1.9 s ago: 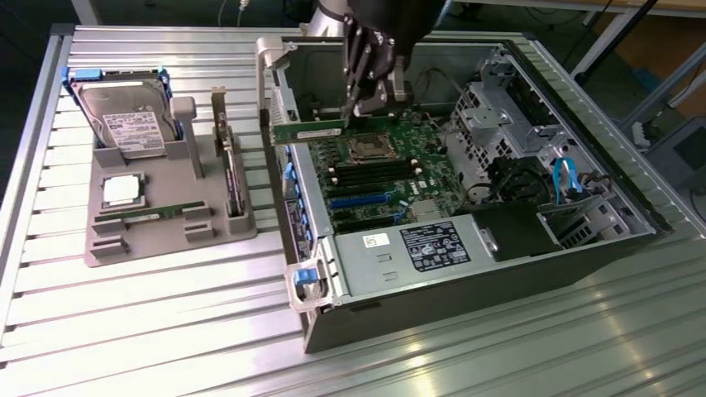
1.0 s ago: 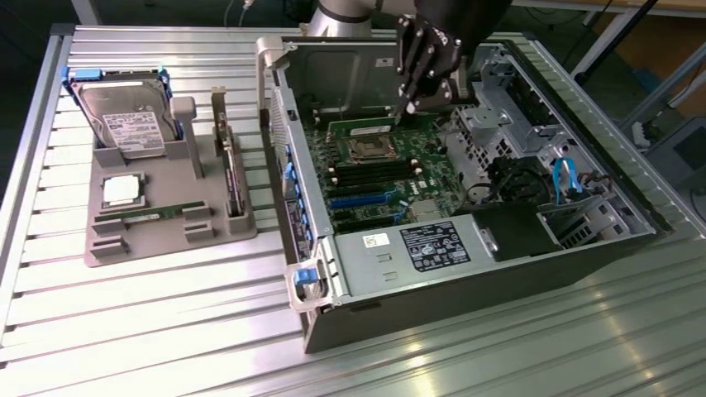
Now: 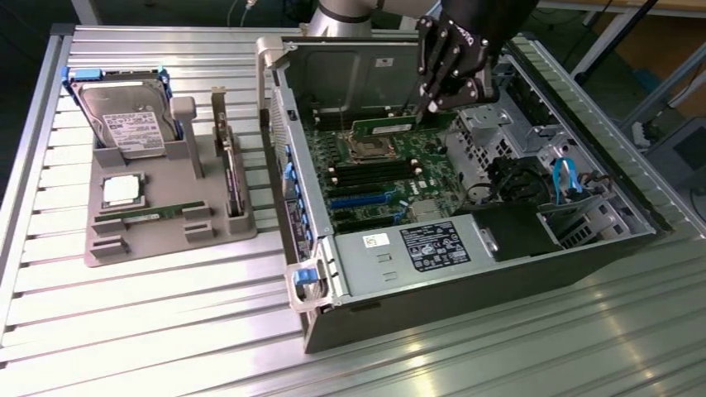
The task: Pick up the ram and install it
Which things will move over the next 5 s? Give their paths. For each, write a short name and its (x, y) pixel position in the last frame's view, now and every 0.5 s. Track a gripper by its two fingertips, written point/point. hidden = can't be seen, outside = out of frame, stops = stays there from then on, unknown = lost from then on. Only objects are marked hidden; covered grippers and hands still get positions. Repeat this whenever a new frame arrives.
green RAM stick: (405, 124) (410, 123) (414, 122) (415, 122) (415, 122) (415, 122) (414, 119) (413, 117) (411, 113) (408, 110) (405, 104)
gripper: (397, 130)/(397, 131) (405, 129)/(406, 131) (406, 129)/(407, 130) (408, 129)/(408, 130) (408, 129)/(409, 130) (408, 128)/(408, 129) (407, 126)/(408, 127) (406, 123)/(407, 125) (405, 121)/(405, 122) (402, 116)/(403, 117) (400, 111)/(400, 112)

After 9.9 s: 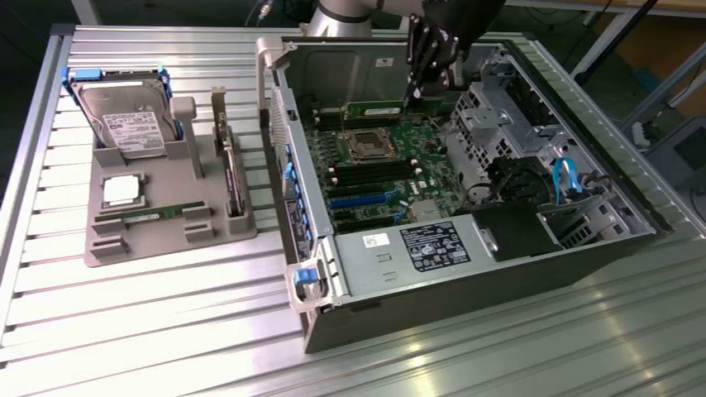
green RAM stick: (394, 108) (393, 109) (393, 110) (393, 110) (392, 114) (390, 119) (388, 125) (387, 131) (385, 137) (383, 140) (382, 144)
gripper: (388, 113)/(388, 114) (386, 115)/(387, 116) (386, 115)/(387, 117) (386, 115)/(387, 117) (386, 117)/(386, 118) (384, 123)/(384, 124) (382, 129)/(382, 130) (379, 136)/(379, 137) (377, 141)/(378, 142) (376, 146)/(376, 147) (374, 151)/(374, 151)

